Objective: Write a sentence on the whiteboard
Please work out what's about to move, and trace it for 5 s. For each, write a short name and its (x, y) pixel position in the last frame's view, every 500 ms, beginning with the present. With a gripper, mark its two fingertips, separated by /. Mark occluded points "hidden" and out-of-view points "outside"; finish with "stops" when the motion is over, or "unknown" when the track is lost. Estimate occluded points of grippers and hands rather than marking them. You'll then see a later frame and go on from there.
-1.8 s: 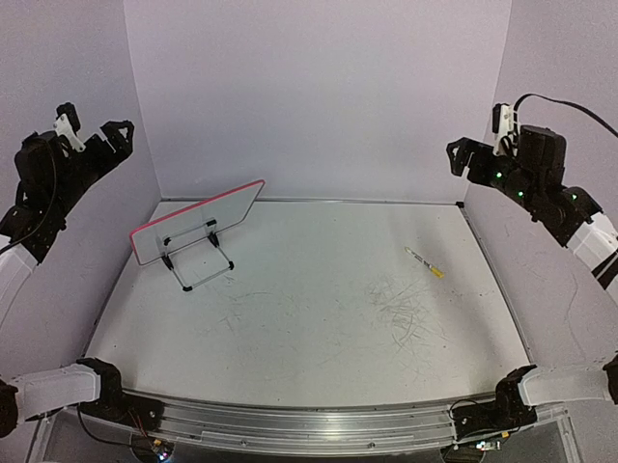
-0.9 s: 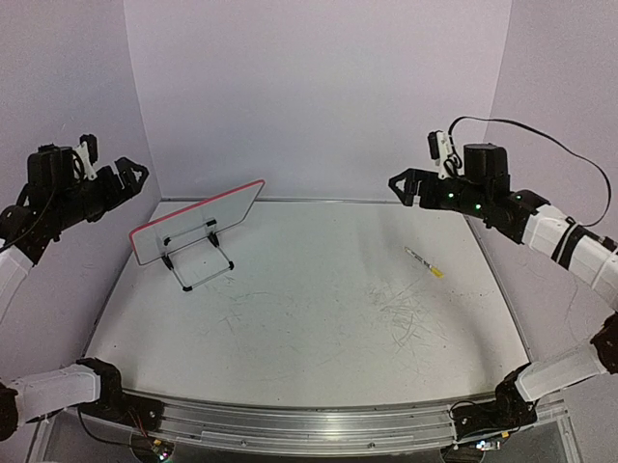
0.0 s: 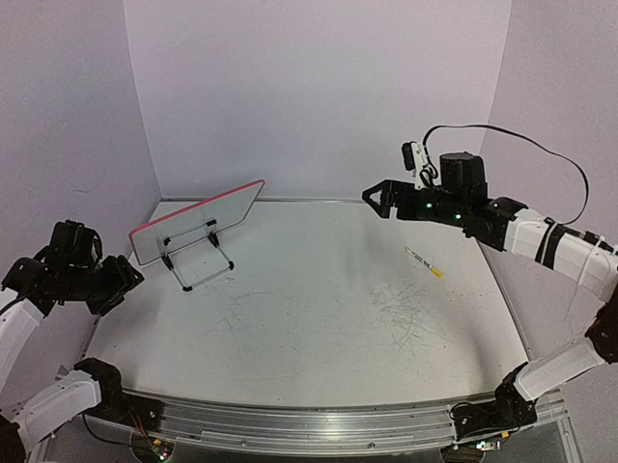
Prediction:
red-framed whiteboard with stand: (198, 226) (198, 226) (198, 226) (198, 226) (198, 226) (198, 227) (204, 231) (225, 243) (255, 254) (267, 259) (267, 259)
robot's left gripper: (122, 297)/(142, 278) (177, 310)/(203, 301) (229, 272)/(258, 276) (218, 272)/(232, 280) (203, 266)/(209, 270) (199, 271)/(205, 276) (209, 277)/(216, 282) (241, 288)/(248, 294) (268, 294)/(283, 304) (317, 297)/(340, 311) (355, 245)/(381, 261)
robot's right gripper: (363, 195)/(393, 198) (333, 221)/(362, 222) (342, 220)/(374, 221) (363, 216)/(396, 219) (362, 219)/(395, 221) (362, 224)/(395, 226) (362, 224)/(395, 226) (361, 228)/(394, 229) (366, 234)/(399, 235) (379, 222)/(413, 227) (453, 202)/(484, 223)

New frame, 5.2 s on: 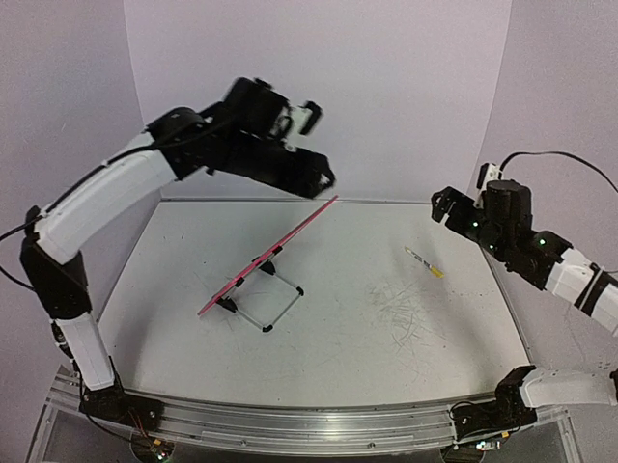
red-framed whiteboard with stand: (267, 259) (267, 259) (267, 259) (271, 260) (298, 268) (309, 277) (308, 284) (307, 290) (308, 290) (306, 289) (307, 262)
robot's left gripper: (301, 175)/(331, 184) (182, 243)/(205, 234) (212, 274)/(226, 267) (223, 293)/(230, 290) (249, 317)/(254, 315) (261, 323)/(275, 321) (230, 276)/(248, 271) (233, 332)/(253, 334) (238, 335)/(254, 339) (244, 338)/(249, 340) (260, 323)/(266, 323)
robot's right gripper: (433, 197)/(465, 215) (327, 193)/(356, 216) (282, 217)/(311, 237) (287, 226)/(306, 233) (316, 220)/(322, 221) (322, 224)/(325, 222) (317, 225)/(318, 225) (309, 227)/(310, 226) (310, 227)/(311, 226) (307, 231)/(317, 223) (398, 148)/(436, 150)

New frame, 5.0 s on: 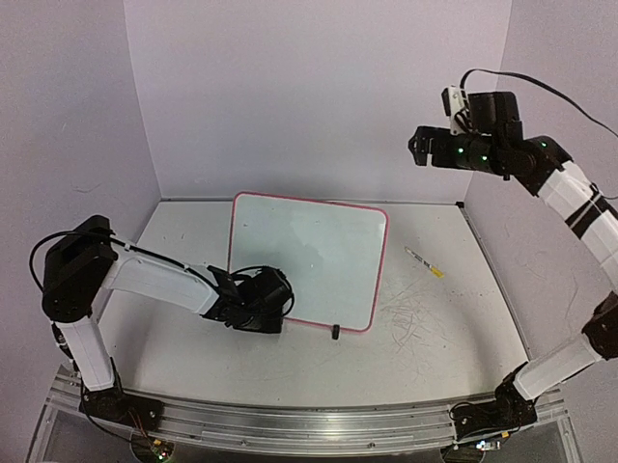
red-framed whiteboard with stand: (307, 260) (316, 242) (317, 242) (319, 242) (321, 243) (328, 245) stops
robot's left gripper: (266, 318)/(272, 319) (291, 303)/(298, 303) (291, 297)/(317, 296) (219, 269)/(244, 262) (215, 259)/(232, 251) (240, 255)/(261, 250) (222, 263)/(249, 258) (240, 271)/(261, 265) (271, 273)/(280, 273) (275, 272)/(279, 273) (266, 284)/(277, 285)
robot's right gripper: (409, 145)/(448, 149) (383, 251)/(417, 244) (348, 305)/(375, 297) (357, 298)/(380, 295) (396, 249)/(428, 253) (415, 247)/(448, 253) (389, 266)/(413, 265) (371, 301)/(384, 297) (375, 300)/(379, 299) (373, 301)/(377, 300) (361, 298)/(382, 293)

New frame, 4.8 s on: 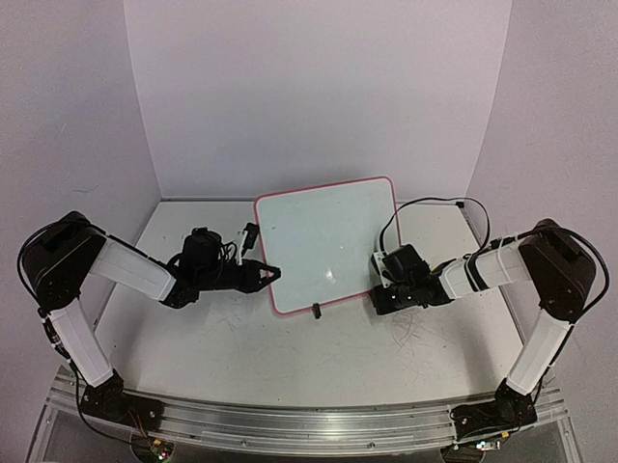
white marker pen: hidden (422, 260) (422, 260) (422, 260) (423, 261) (426, 264) (412, 254) (387, 237) (364, 224) (361, 224) (353, 230)
yellow marker cap: (436, 272) (436, 272) (436, 272) (436, 272) (436, 272) (433, 277) (416, 274) (387, 265) (356, 250) (351, 250) (338, 254)
robot's left gripper: (276, 273)/(279, 274) (257, 273)/(276, 274) (236, 264)/(260, 263) (226, 251)/(250, 248) (223, 234)/(250, 234) (213, 235)/(241, 226) (216, 236)/(235, 217) (307, 250)/(321, 248) (335, 251)/(349, 256) (354, 253)/(360, 255) (352, 254)/(355, 254)
robot's right gripper: (373, 301)/(377, 300) (397, 251)/(425, 251) (424, 249)/(454, 250) (411, 245)/(425, 244) (412, 254)/(421, 253) (416, 254)/(418, 254) (446, 231)/(448, 231) (370, 229)/(371, 229) (369, 199)/(370, 202) (366, 208)/(367, 210) (367, 207)/(368, 210)

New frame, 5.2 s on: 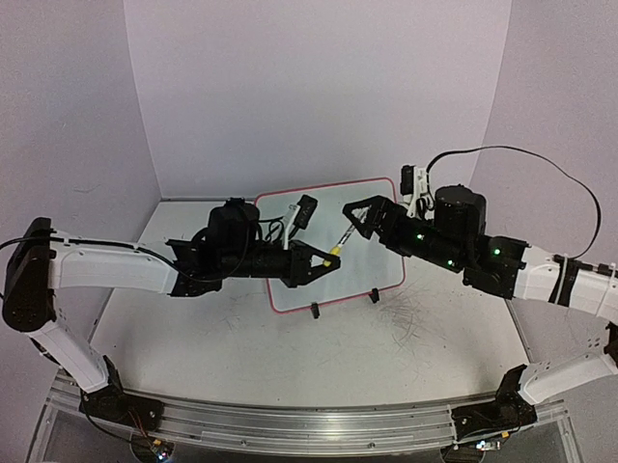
white marker pen: (349, 232) (340, 243) (331, 253) (324, 261) (331, 258) (365, 239) (416, 206) (423, 191) (436, 179) (442, 185) (448, 195)
yellow marker cap: (331, 257) (318, 266) (306, 275) (295, 283) (290, 281) (260, 273) (216, 262) hidden hidden hidden (220, 315)
robot's left gripper: (336, 261)/(338, 262) (293, 267)/(294, 270) (296, 283)/(298, 286) (298, 288)/(300, 292) (298, 288)/(299, 291) (266, 275)/(268, 278) (213, 270)/(217, 270) (211, 303)/(216, 303) (214, 313)/(218, 313) (211, 315)/(219, 315) (195, 282)/(221, 279)
robot's right gripper: (346, 208)/(372, 223) (349, 234)/(366, 234) (323, 257)/(328, 258) (316, 266)/(318, 267) (316, 266)/(317, 266) (391, 221)/(391, 221) (417, 206)/(418, 206) (420, 191)/(421, 192) (438, 177)/(440, 178) (444, 182)/(446, 183) (450, 193)/(452, 193)

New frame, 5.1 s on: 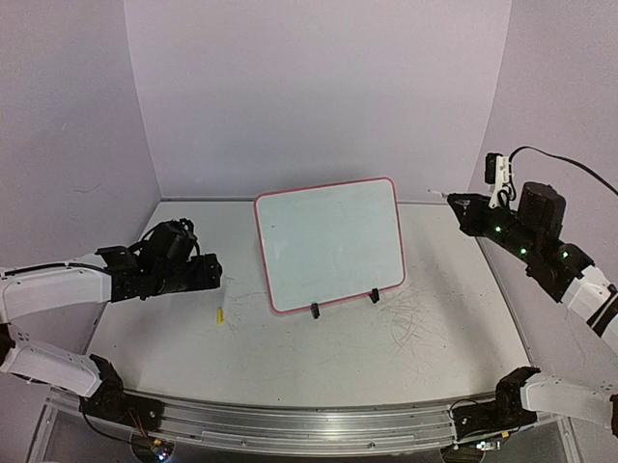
white marker pen: (450, 198) (448, 193) (438, 192) (421, 197) (391, 199) (355, 200) (328, 202) (307, 208) (287, 216) (284, 222) (286, 221)
robot's left gripper: (188, 274)/(220, 270) (188, 265)/(223, 257) (205, 256)/(235, 246) (218, 255)/(237, 245) (234, 242)/(248, 235) (251, 243)/(263, 240) (255, 241)/(265, 238) (265, 241)/(270, 239) (270, 248)/(271, 248) (271, 248)/(272, 248) (266, 261)/(270, 262)
robot's right gripper: (451, 197)/(453, 197) (450, 195)/(453, 196) (438, 192)/(440, 192) (420, 197)/(422, 197) (397, 197)/(399, 197) (356, 198)/(358, 197) (327, 202)/(329, 201) (298, 203)/(300, 202) (285, 215)/(288, 214) (283, 223)/(285, 221) (283, 223)/(285, 221)

